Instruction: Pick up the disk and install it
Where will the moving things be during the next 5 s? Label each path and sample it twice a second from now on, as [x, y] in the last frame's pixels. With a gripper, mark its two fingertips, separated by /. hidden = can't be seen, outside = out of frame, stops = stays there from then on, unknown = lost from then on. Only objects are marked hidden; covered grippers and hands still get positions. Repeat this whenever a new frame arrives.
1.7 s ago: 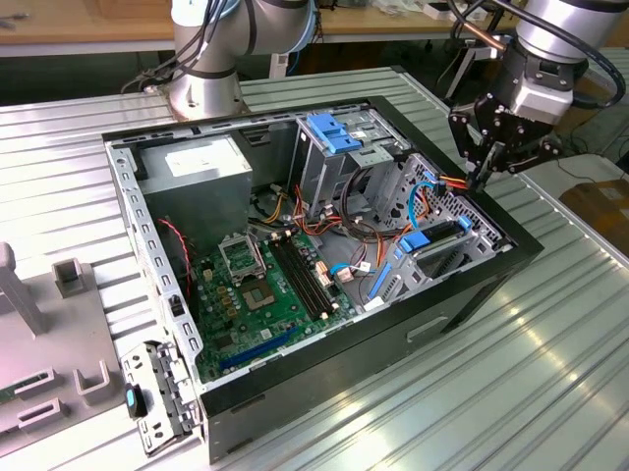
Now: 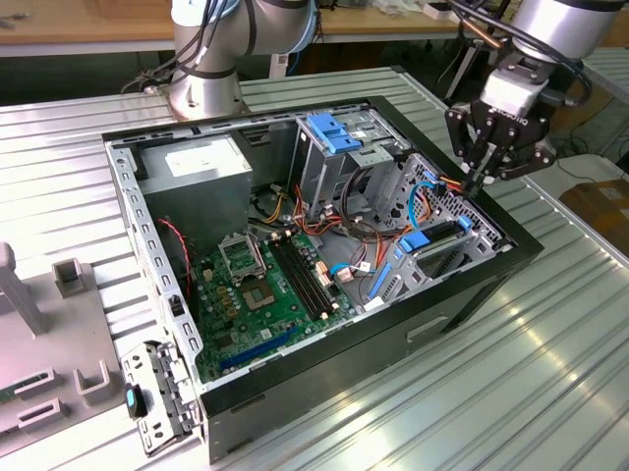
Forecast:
black SATA power connector with coloured wires: [467, 191] [466, 192] [465, 193] [465, 193] [463, 195] [461, 197] [459, 198] [457, 201] [455, 205] [453, 208] [451, 211]
gripper: [469, 186]/[474, 188] [469, 187]/[474, 189] [469, 187]/[474, 190] [469, 188]/[473, 191] [467, 189]/[471, 192] [465, 190]/[469, 193] [465, 192]/[469, 195] [465, 193]/[468, 196] [463, 194]/[467, 198] [461, 199]/[464, 202] [457, 204]/[461, 207]

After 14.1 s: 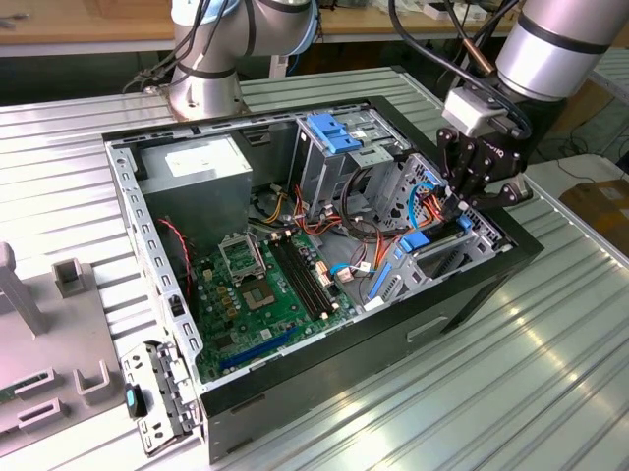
gripper: [454, 212]/[454, 212] [459, 203]/[459, 203] [461, 198]/[462, 199] [458, 199]/[459, 199] [457, 192]/[457, 193] [446, 179]/[446, 179] [446, 180]/[447, 180] [441, 181]/[452, 191] [439, 180]/[450, 190] [441, 186]/[445, 190] [443, 189]/[447, 193]

